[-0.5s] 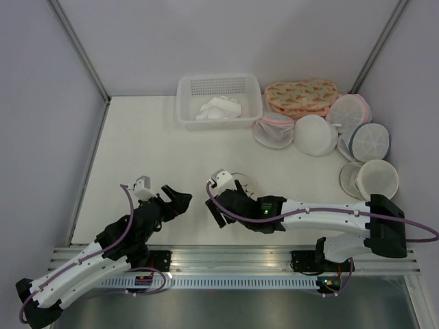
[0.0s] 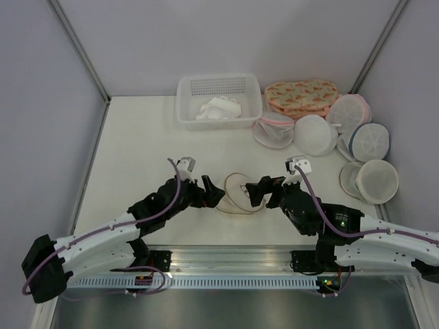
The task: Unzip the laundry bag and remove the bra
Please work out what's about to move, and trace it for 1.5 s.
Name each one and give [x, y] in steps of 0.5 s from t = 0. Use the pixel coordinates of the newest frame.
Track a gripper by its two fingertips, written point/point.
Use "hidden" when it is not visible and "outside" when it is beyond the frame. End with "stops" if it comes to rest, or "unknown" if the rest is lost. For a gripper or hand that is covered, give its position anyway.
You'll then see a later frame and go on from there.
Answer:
round beige-trimmed mesh laundry bag: [240, 194] [239, 194] [242, 201] [232, 190]
robot's left gripper: [205, 190]/[223, 191] [213, 188]/[234, 193] [226, 198]/[226, 198] [216, 190]/[216, 190]
robot's right gripper: [247, 184]/[270, 179] [256, 187]/[281, 185] [258, 188]/[283, 187] [247, 197]/[270, 194]

